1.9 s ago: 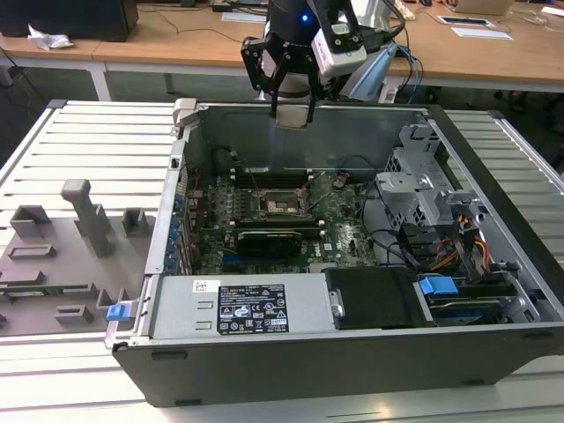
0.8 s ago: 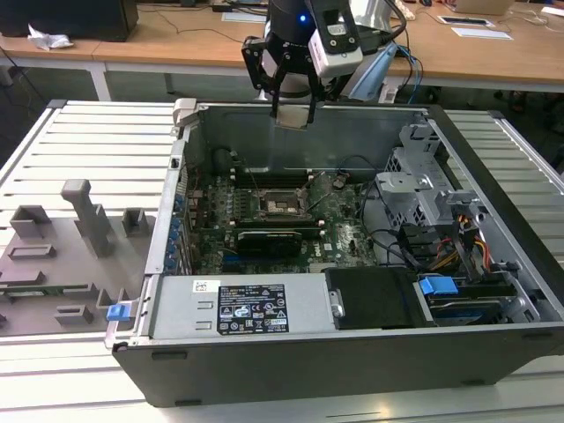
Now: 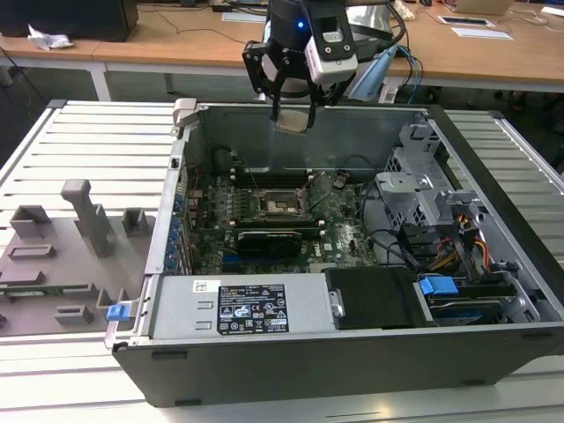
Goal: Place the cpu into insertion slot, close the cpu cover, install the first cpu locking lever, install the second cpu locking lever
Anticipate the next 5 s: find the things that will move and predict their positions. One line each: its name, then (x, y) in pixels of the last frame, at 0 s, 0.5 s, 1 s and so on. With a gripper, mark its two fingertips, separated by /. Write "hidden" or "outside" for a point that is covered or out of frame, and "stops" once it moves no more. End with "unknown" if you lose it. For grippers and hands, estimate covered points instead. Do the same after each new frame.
square silver CPU: (292, 122) (292, 126) (292, 130) (292, 134) (292, 138) (289, 144) (286, 148) (284, 151) (283, 154) (283, 157) (283, 161)
gripper: (308, 125)/(278, 120) (309, 128)/(280, 122) (309, 134)/(281, 126) (309, 138)/(281, 131) (308, 145)/(281, 136) (306, 151)/(280, 140) (303, 156)/(279, 143) (299, 159)/(277, 145) (296, 164)/(276, 149) (296, 168)/(277, 152) (295, 171)/(279, 154)

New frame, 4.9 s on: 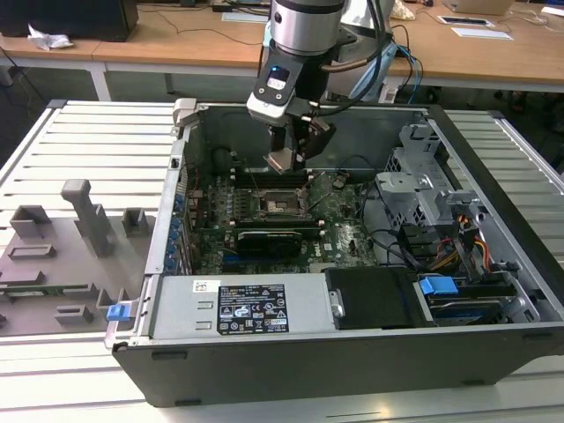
square silver CPU: (283, 160) (283, 163) (283, 165) (283, 167) (283, 169) (283, 171) (283, 174) (282, 176) (282, 179) (282, 183) (281, 186)
gripper: (295, 171)/(278, 154) (295, 173)/(280, 156) (294, 176)/(281, 158) (294, 177)/(281, 159) (293, 180)/(282, 161) (293, 182)/(283, 164) (292, 184)/(284, 165) (292, 187)/(285, 168) (291, 191)/(286, 172) (290, 197)/(287, 178) (288, 199)/(286, 180)

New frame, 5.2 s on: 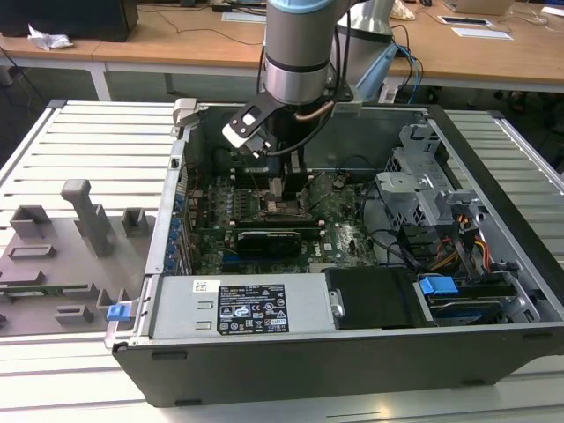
square silver CPU: (281, 188) (281, 191) (281, 194) (281, 197) (281, 199) stops
gripper: (288, 200)/(285, 181) (287, 203)/(285, 184) (286, 206)/(284, 187) (285, 208)/(284, 190) (284, 210)/(283, 192) stops

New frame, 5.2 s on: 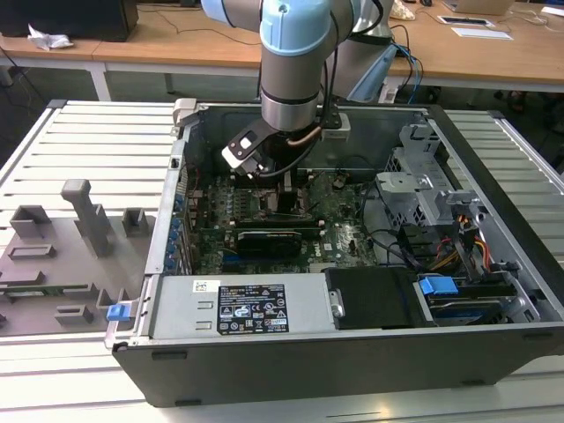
gripper: (283, 214)/(282, 196) (283, 214)/(282, 196) (283, 215)/(282, 197) (283, 215)/(282, 197) (283, 215)/(282, 197) (284, 215)/(282, 194) (284, 214)/(283, 193) (283, 209)/(282, 192) (283, 203)/(282, 198) (283, 198)/(283, 198) (283, 197)/(283, 196)

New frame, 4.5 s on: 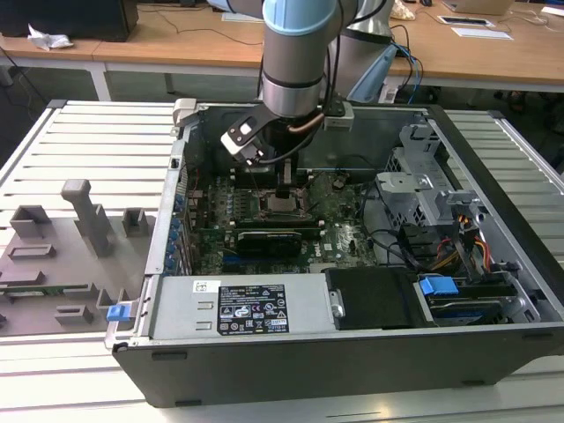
gripper: (283, 198)/(283, 198) (283, 197)/(283, 196) (283, 195)/(283, 194) (283, 194)/(283, 194) (283, 194)/(283, 194) (282, 192)/(282, 192) (283, 188)/(283, 188) (283, 187)/(283, 187) stops

